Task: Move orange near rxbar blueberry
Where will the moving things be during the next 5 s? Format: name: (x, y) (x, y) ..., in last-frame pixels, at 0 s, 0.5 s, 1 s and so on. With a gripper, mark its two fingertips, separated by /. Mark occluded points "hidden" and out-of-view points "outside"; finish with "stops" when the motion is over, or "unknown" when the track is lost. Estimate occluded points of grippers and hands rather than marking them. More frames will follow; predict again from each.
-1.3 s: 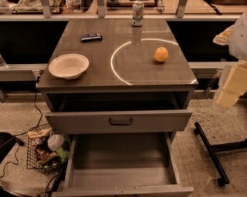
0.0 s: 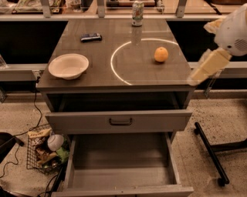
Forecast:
robot gripper with yellow fingers: (191, 82)/(205, 27) (177, 68)/(202, 23) (172, 61)/(203, 21) (169, 59)/(202, 22) (163, 59)/(195, 27) (157, 60)/(187, 31) (155, 61)/(184, 35) (154, 63)/(181, 40) (152, 63)/(172, 45) (153, 61)/(167, 48) (153, 59)/(161, 50)

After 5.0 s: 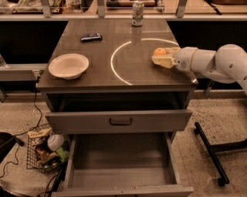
orange: (160, 55) (159, 55) (152, 41) (140, 25) (125, 22) (113, 23) (110, 29) (110, 34) (110, 37) stops
robot gripper with yellow fingers: (153, 59)/(161, 50) (153, 59)/(160, 50) (145, 45)/(153, 36) (133, 30)/(142, 20) (118, 27)/(127, 18) (107, 27)/(115, 19) (104, 33)/(112, 25) (104, 38)/(112, 30) (104, 41)/(112, 34) stops

